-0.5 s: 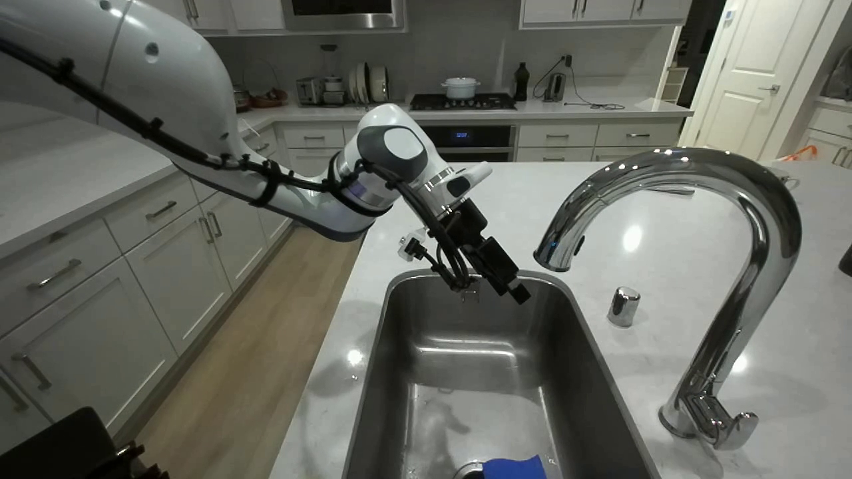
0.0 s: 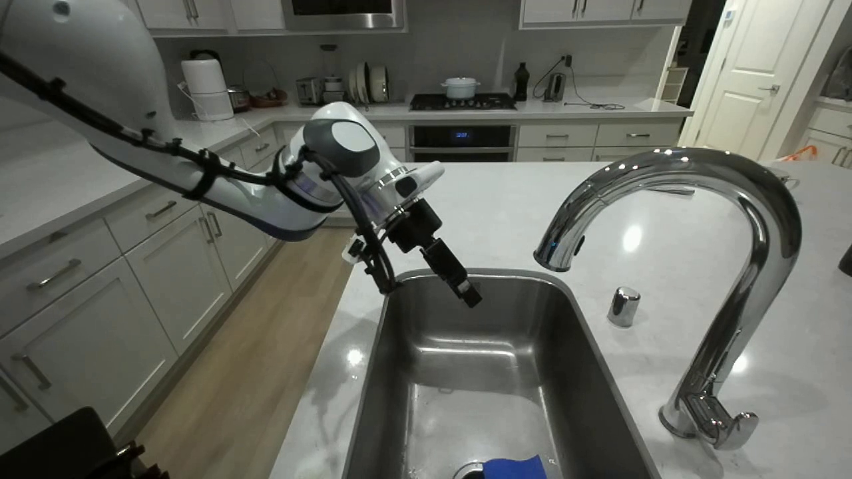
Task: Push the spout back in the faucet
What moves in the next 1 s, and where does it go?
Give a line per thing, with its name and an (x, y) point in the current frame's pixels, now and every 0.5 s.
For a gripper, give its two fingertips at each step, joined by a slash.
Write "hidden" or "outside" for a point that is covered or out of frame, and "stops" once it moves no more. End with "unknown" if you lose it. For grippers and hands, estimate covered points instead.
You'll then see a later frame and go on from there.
gripper: (477, 304)/(466, 296) (429, 305)/(426, 291) (398, 298)/(403, 279)

